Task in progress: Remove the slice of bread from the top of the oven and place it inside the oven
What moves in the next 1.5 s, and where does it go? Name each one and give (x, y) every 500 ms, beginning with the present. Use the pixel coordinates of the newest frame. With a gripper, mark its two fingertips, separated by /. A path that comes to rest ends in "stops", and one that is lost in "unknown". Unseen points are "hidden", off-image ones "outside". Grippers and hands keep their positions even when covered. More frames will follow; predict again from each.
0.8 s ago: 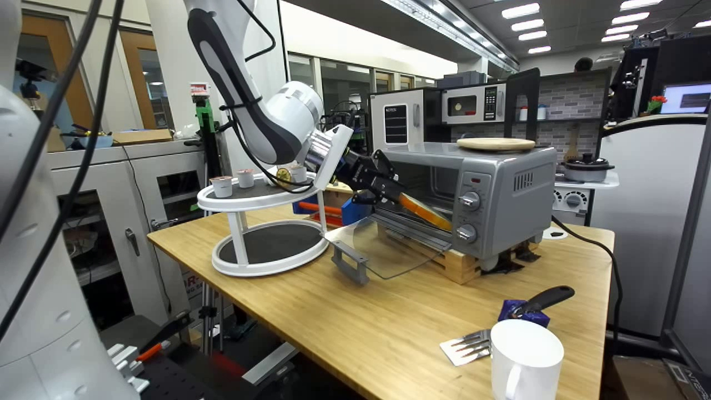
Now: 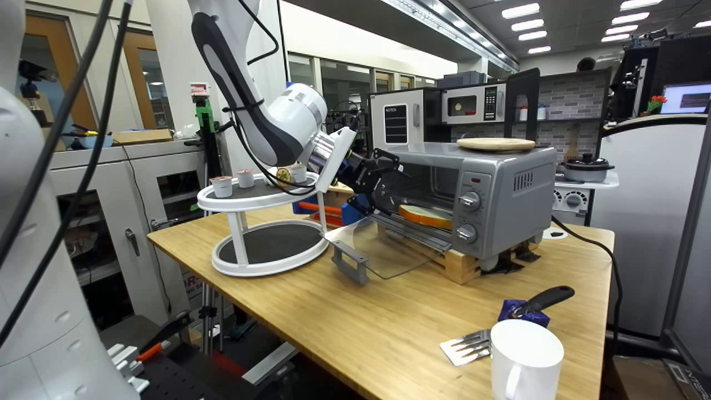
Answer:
gripper: (409, 180)/(391, 212) (404, 157)/(387, 191) (371, 125)/(355, 164) (363, 100)/(347, 142)

